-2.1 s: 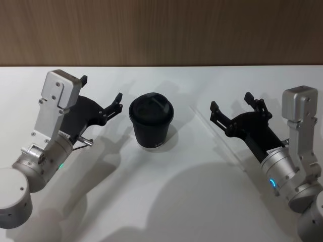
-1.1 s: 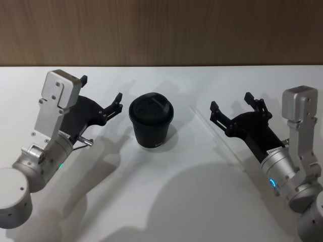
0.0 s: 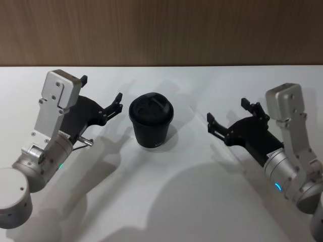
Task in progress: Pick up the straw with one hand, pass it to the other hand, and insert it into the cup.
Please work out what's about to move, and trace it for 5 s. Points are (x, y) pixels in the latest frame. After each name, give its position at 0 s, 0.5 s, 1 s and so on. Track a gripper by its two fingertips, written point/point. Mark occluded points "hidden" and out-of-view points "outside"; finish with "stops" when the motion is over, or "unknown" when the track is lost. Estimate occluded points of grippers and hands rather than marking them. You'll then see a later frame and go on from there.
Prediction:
translucent white straw: (217, 137) (217, 137) (217, 137) (217, 137) (217, 137) (217, 137) (217, 137) (217, 137) (216, 137) (216, 137) (223, 124)
robot's right gripper: (210, 113)/(243, 98) (206, 133)/(237, 115) (211, 136)/(241, 120) (212, 138)/(241, 123) (212, 140)/(240, 125) (212, 144)/(240, 129) (212, 145)/(236, 133) (217, 144)/(229, 138) (219, 145)/(225, 142) (221, 145)/(223, 144) (230, 135)/(231, 135)

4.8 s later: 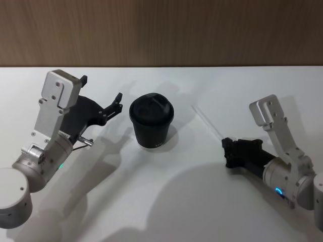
translucent white straw: (219, 136) (230, 105) (235, 71) (227, 40) (211, 19) (188, 8) (170, 2) (163, 1) (160, 1) stops
robot's left gripper: (86, 77)/(119, 95) (86, 77)/(119, 95) (86, 77)/(119, 95) (86, 77)/(119, 95) (86, 77)/(119, 95) (86, 77)/(119, 95) (86, 77)/(119, 95) (87, 74)/(121, 90) (94, 61)/(127, 76) (97, 31)/(126, 46) (92, 3)/(115, 12)
robot's right gripper: (225, 141)/(227, 140) (237, 117)/(238, 116) (242, 79)/(244, 78) (234, 45)/(235, 45) (217, 22)/(218, 20) (194, 8)/(195, 6) (175, 4)/(176, 3) (169, 4)/(170, 2) stops

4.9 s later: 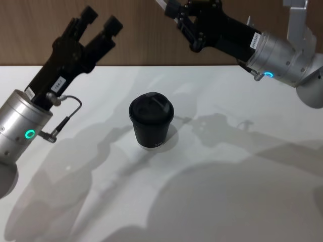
translucent white straw: (159, 1) (159, 1) (159, 1) (159, 1) (159, 1) (159, 1) (159, 1) (159, 1) (159, 1) (156, 2) (147, 5)
robot's left gripper: (92, 7)/(116, 18) outside outside outside outside outside outside outside outside outside outside
robot's right gripper: (167, 3)/(168, 2) (167, 3)/(168, 2) (167, 3)/(168, 2) (167, 3)/(168, 2) (167, 3)/(168, 2) (167, 3)/(168, 2) (167, 3)/(168, 2) (167, 3)/(168, 2) (167, 3)/(168, 2) (167, 3)/(168, 1) (160, 9)/outside

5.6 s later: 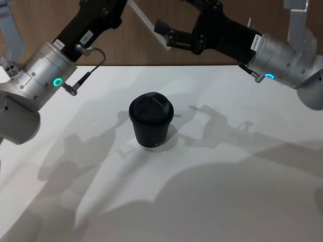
translucent white straw: (137, 9) (126, 22) (115, 35) (113, 44) (115, 50) (120, 55) (126, 59) (128, 60) (129, 62) (132, 68) (134, 85)
robot's left gripper: outside outside (116, 13)/(117, 14) (118, 28)/(119, 29) (122, 38)/(123, 39) (130, 43)/(131, 45) (133, 45)/(134, 46) (135, 47)/(137, 48) (136, 48)/(138, 49) (139, 53)/(140, 55) (141, 58)/(147, 63)
robot's right gripper: (156, 22)/outside (166, 35)/(185, 1) (174, 44)/(193, 12) (176, 47)/(196, 15) stops

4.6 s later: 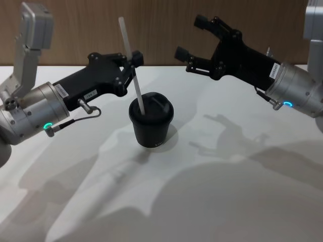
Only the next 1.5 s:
translucent white straw: (133, 69) (134, 89) (137, 102) (138, 108)
robot's left gripper: (140, 55)/(141, 56) (141, 58)/(149, 64) (132, 62)/(151, 79) (113, 73)/(138, 93)
robot's right gripper: (177, 48)/(196, 16) (177, 48)/(196, 16) (177, 48)/(197, 16) (177, 55)/(196, 22)

